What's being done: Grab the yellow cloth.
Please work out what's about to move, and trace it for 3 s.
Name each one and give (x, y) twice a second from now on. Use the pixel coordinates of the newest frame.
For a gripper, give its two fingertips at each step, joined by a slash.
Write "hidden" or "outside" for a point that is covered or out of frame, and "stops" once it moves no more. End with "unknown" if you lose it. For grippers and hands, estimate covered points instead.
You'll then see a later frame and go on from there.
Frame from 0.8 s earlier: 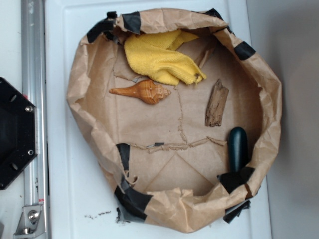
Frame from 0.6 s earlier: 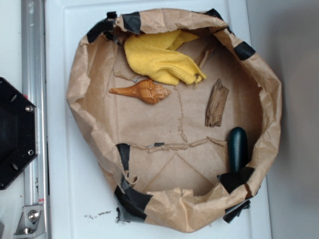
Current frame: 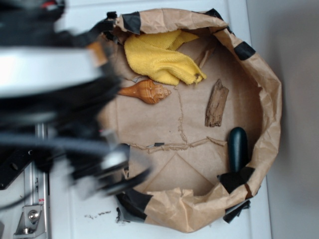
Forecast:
yellow cloth: (160, 57) (160, 57) (160, 57) (160, 57) (157, 55) (154, 54) (152, 54)
black robot gripper: (80, 127)/(100, 77) (152, 102)/(172, 54) (164, 81)/(182, 43) (164, 69)/(176, 44) (164, 66)/(171, 49) (163, 64)/(168, 53) (162, 63)/(165, 56)

